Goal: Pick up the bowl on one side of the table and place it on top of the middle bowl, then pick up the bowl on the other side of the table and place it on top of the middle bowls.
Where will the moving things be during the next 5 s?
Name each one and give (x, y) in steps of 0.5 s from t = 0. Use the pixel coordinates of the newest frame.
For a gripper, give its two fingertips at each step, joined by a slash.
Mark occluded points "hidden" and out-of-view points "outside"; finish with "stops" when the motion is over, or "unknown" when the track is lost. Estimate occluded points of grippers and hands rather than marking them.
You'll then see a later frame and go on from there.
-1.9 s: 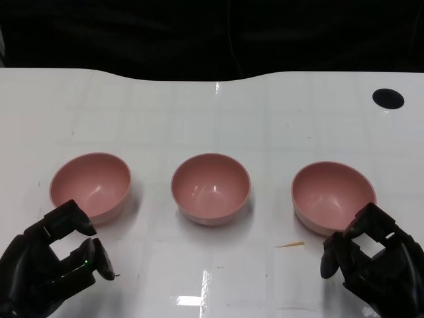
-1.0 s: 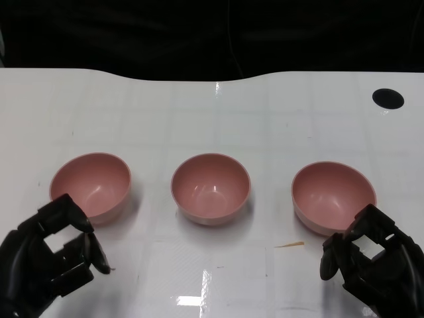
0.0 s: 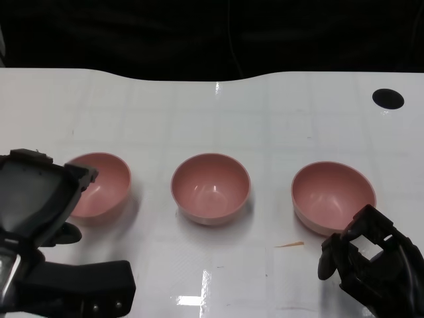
pink bowl: (91, 188) (91, 188) (91, 188) (92, 187) (95, 185) (112, 165) (131, 141) (161, 128) (199, 137) (212, 152) (206, 164)
left gripper: (80, 235)/(97, 173) (98, 225)/(109, 170) (114, 226)/(120, 177) (121, 233)/(125, 190) (120, 223)/(124, 189) (126, 205)/(133, 172) (135, 185)/(145, 152) (153, 174)/(168, 142) (181, 182)/(202, 152) (193, 195)/(216, 164) (187, 203)/(211, 173)
right gripper: (333, 235)/(341, 239) (332, 234)/(339, 238) (331, 233)/(337, 238) (331, 233)/(338, 238) (331, 234)/(338, 238) (331, 234)/(339, 238) (332, 234)/(339, 238) (331, 233)/(337, 237) (329, 232)/(334, 237) (326, 233)/(331, 238) (325, 234)/(331, 239)

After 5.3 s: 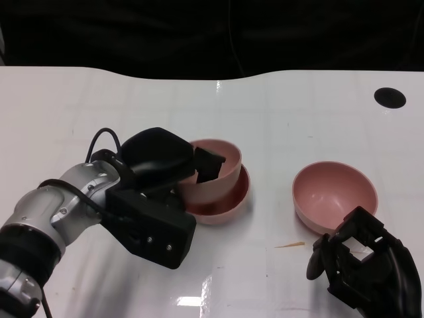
pink bowl: (203, 171) (209, 176) (208, 177) (204, 177) (208, 175) (213, 171) (206, 171) stops
pink bowl: (211, 188) (209, 183) (209, 181) (206, 178) (208, 177) (210, 175) (207, 175) stops
left gripper: (184, 209)/(208, 178) (190, 211)/(217, 186) (190, 212)/(216, 187) (188, 212)/(214, 187) (193, 213)/(219, 184) (202, 215)/(229, 174) (203, 223)/(230, 167) (174, 184)/(191, 135) (113, 183)/(124, 168) (86, 217)/(87, 221) (89, 224)/(86, 227)
right gripper: (325, 235)/(331, 240) (325, 235)/(330, 240) (325, 235)/(330, 240) (325, 235)/(330, 240) (325, 235)/(330, 240) (326, 234)/(331, 239) (328, 234)/(334, 239) (327, 234)/(333, 239) (328, 239)/(334, 233) (324, 248)/(323, 212) (318, 252)/(304, 189)

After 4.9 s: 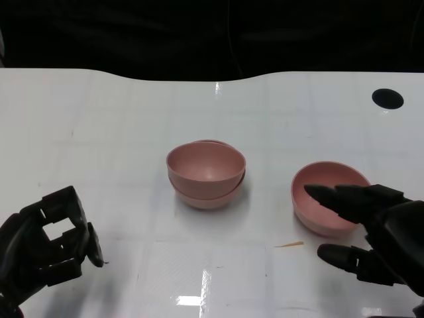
pink bowl: (334, 199) (334, 199) (334, 198) (340, 193) (334, 192) (306, 164) (272, 128) (239, 105) (208, 128) (204, 146) (207, 149)
left gripper: (89, 224)/(86, 228) (86, 223)/(86, 224) (86, 223)/(88, 223) (87, 223)/(89, 222) (89, 223)/(91, 222) (90, 223)/(92, 222) (91, 224)/(93, 221) (92, 224)/(94, 221) (93, 224)/(96, 222) stops
right gripper: (318, 250)/(305, 187) (317, 260)/(302, 198) (318, 254)/(304, 198) (318, 247)/(309, 194) (313, 234)/(304, 200) (293, 206)/(285, 175) (269, 173)/(262, 142) (244, 152)/(237, 121) (217, 175)/(207, 145) (211, 192)/(200, 161) (213, 192)/(201, 161)

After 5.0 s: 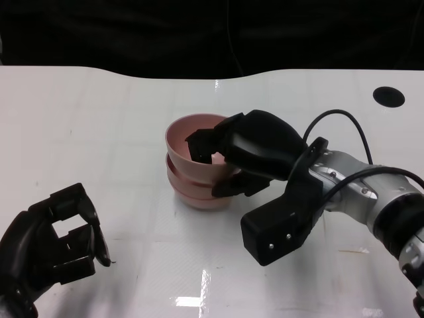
pink bowl: (207, 149) (217, 145) (215, 158) (209, 159) (203, 160) (204, 161) stops
right gripper: (213, 192)/(201, 161) (221, 188)/(210, 158) (224, 200)/(211, 172) (220, 197)/(202, 166) (217, 193)/(194, 161) (217, 198)/(190, 158) (219, 205)/(187, 155) (222, 196)/(185, 137) (235, 185)/(198, 124) (286, 205)/(261, 176) (323, 220)/(307, 210)

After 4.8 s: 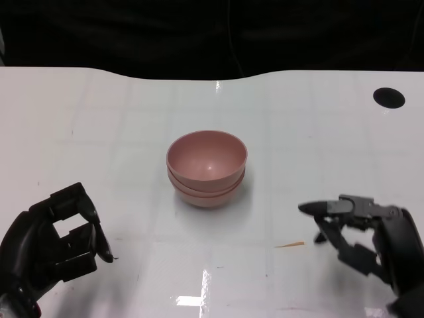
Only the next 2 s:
right gripper: (316, 217)/(299, 207) (334, 224)/(320, 215) (351, 231)/(342, 222) (358, 232)/(350, 224) (358, 231)/(350, 222)

